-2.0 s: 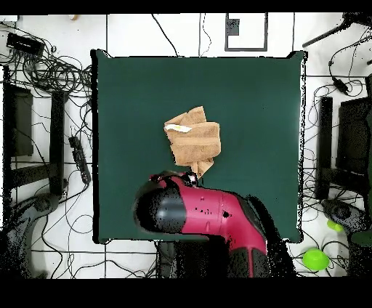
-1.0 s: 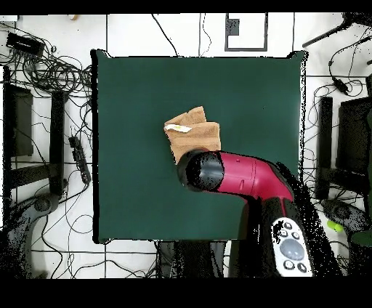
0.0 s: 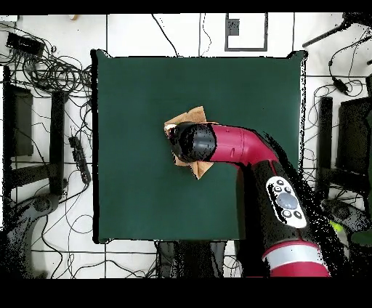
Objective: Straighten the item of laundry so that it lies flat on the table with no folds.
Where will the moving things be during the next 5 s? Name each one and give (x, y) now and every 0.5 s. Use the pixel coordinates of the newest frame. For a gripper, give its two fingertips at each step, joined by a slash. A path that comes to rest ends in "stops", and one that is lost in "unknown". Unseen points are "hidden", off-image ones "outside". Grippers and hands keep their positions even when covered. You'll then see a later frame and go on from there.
gripper: (181, 131)/(193, 131) (180, 116)/(192, 115) (191, 108)/(202, 104) (191, 109)/(202, 104) (181, 112)/(192, 109) (174, 121)/(185, 118) (171, 127)/(181, 124) (175, 127)/(185, 123) (175, 128)/(185, 124) (175, 131)/(185, 128) (175, 136)/(185, 132)

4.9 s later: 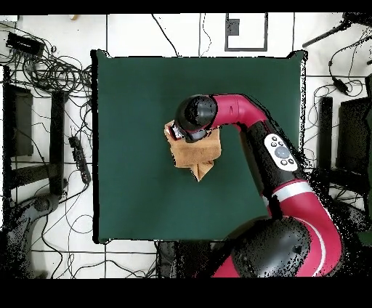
tan towel: (194, 142) (194, 143) (193, 143) (193, 143) (194, 145) (194, 148) (193, 150) (189, 157) (180, 169) stops
gripper: (175, 136)/(185, 131) (175, 136)/(185, 131) (181, 133)/(181, 133) (181, 133)/(181, 133) (180, 138)/(180, 138) (179, 145)/(179, 145) (178, 149)/(178, 149) (170, 161)/(170, 161) (161, 179)/(161, 179) (168, 182)/(168, 182) (178, 179)/(178, 179)

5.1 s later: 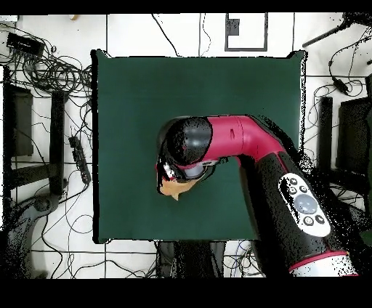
tan towel: (179, 170) (178, 162) (179, 158) (188, 161) (188, 161) (190, 165) (194, 162) (195, 159) (198, 145) (200, 132) (201, 98)
gripper: (178, 174)/(178, 174) (178, 144)/(178, 144) (178, 155)/(178, 155) (190, 169)/(190, 169) (192, 174)/(192, 174) (188, 174)/(188, 174) (191, 173)/(191, 173) (193, 166)/(193, 166) (194, 151)/(194, 151) (198, 131)/(198, 131) (199, 93)/(199, 93)

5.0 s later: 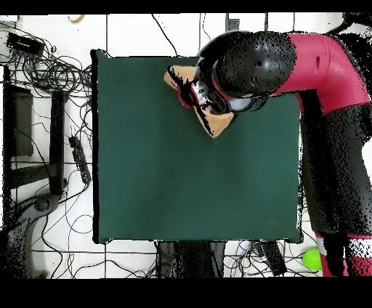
tan towel: (201, 98) (201, 93) (198, 95) (194, 97) (188, 95) (176, 100) (171, 110) (181, 117) (177, 119) stops
gripper: (199, 95)/(199, 95) (199, 87)/(199, 87) (201, 82)/(201, 82) (193, 79)/(193, 79) (177, 79)/(177, 79) (145, 106)/(145, 106) (154, 126)/(154, 126) (189, 131)/(189, 131) (197, 132)/(207, 133) (202, 133)/(211, 135) (222, 126)/(233, 131)

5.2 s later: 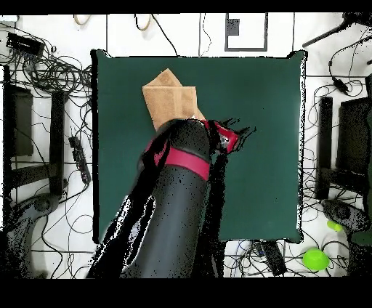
gripper: (237, 120)/(249, 126) (238, 109)/(248, 118) (222, 104)/(230, 114) (199, 98)/(205, 109) (182, 97)/(191, 104) (169, 98)/(180, 103) (167, 101)/(178, 104) (175, 103)/(186, 103) (185, 100)/(197, 98) (196, 100)/(208, 98) (201, 111)/(212, 109)

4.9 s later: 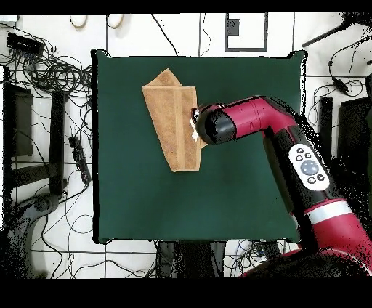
gripper: (201, 108)/(212, 106) (193, 121)/(204, 121) (187, 126)/(198, 127) (190, 133)/(201, 133) (190, 132)/(201, 132) (192, 132)/(201, 132) (199, 131)/(199, 131) stops

